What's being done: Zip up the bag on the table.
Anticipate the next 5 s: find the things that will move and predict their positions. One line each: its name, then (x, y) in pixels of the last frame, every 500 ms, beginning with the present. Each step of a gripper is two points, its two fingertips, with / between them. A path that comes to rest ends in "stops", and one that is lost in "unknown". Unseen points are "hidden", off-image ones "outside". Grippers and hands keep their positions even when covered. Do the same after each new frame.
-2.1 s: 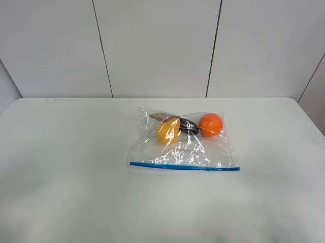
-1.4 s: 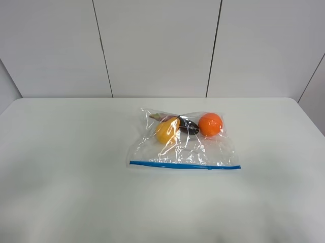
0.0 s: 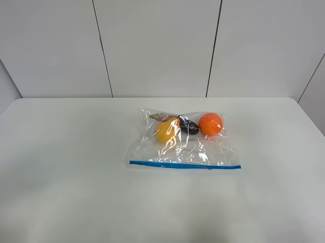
right gripper: outside outside outside (299, 117)/(322, 123) (279, 138)/(317, 142) (254, 158)/(288, 163) (244, 155)/(271, 164) (234, 151)/(254, 164) (230, 156)/(243, 170) (228, 163)/(232, 170) (230, 164)/(232, 168)

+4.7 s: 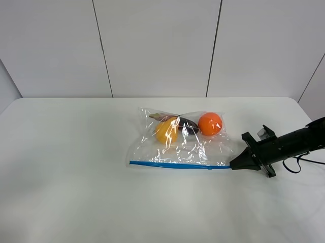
clear zip bag of fruit with blue zipper: (184, 140) (184, 140) (183, 132) (182, 126) stops
left gripper: outside outside outside outside outside outside outside outside (53, 112)/(47, 102) (95, 122)/(84, 112) (159, 154)/(151, 143)
right gripper: (230, 165)/(232, 168) (230, 164)/(232, 168) (231, 144)/(233, 148) (232, 129)/(234, 134) stops

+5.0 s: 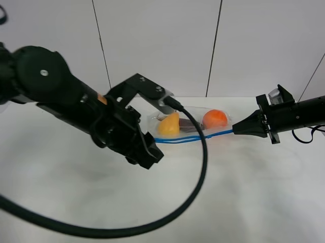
left gripper: (155, 155)/(147, 144) (200, 147)/(194, 136) (209, 143)/(205, 132) (209, 141)/(206, 131) (209, 138)/(206, 130) (209, 132)/(207, 129) (208, 130)/(207, 128) (206, 131)/(205, 129) (194, 131)/(193, 129) (167, 126)/(166, 124) (151, 119)/(150, 117)

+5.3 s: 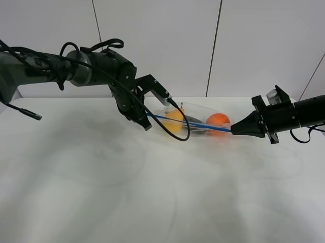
left gripper: (143, 115)/(142, 113) (137, 114)/(135, 112) (126, 124)/(117, 120) (113, 127)/(101, 121) (100, 134)/(88, 128) (64, 135)/(51, 132) (55, 126)/(41, 125) (42, 107)/(26, 107) (29, 88)/(10, 88) (9, 79)/(0, 77) outside
right gripper: (231, 129)/(232, 133) (230, 128)/(232, 133) (236, 135)/(238, 140) (236, 135)/(238, 140) (237, 136)/(239, 141) (237, 137)/(239, 142) stops

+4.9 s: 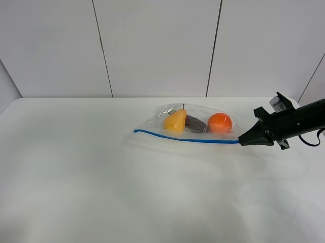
clear zip bag of fruit with blue zipper: (189, 125) (189, 125) (189, 126) (190, 127) (190, 127) (190, 127) (190, 127) (190, 127) (191, 130) (192, 132) (192, 134)
right gripper: (238, 139)/(240, 144) (238, 139)/(240, 144) (239, 140)/(241, 145) (239, 141)/(241, 146) (240, 142)/(242, 146) (240, 142)/(242, 146) (240, 142)/(242, 146) (239, 142)/(242, 146) (234, 136)/(247, 148) (232, 133)/(252, 149) (239, 143)/(263, 155)

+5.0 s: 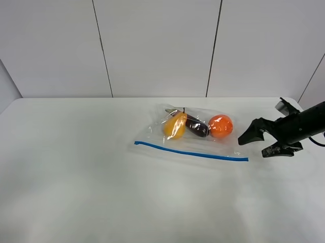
clear zip bag of fruit with blue zipper: (192, 134) (192, 135) (192, 137) (192, 139) stops
right gripper: (239, 143)/(263, 155) (254, 136)/(283, 143) (279, 134)/(318, 141) (280, 134)/(319, 141) (275, 118)/(311, 129) (263, 98)/(298, 106) (256, 94)/(292, 96) outside outside outside outside

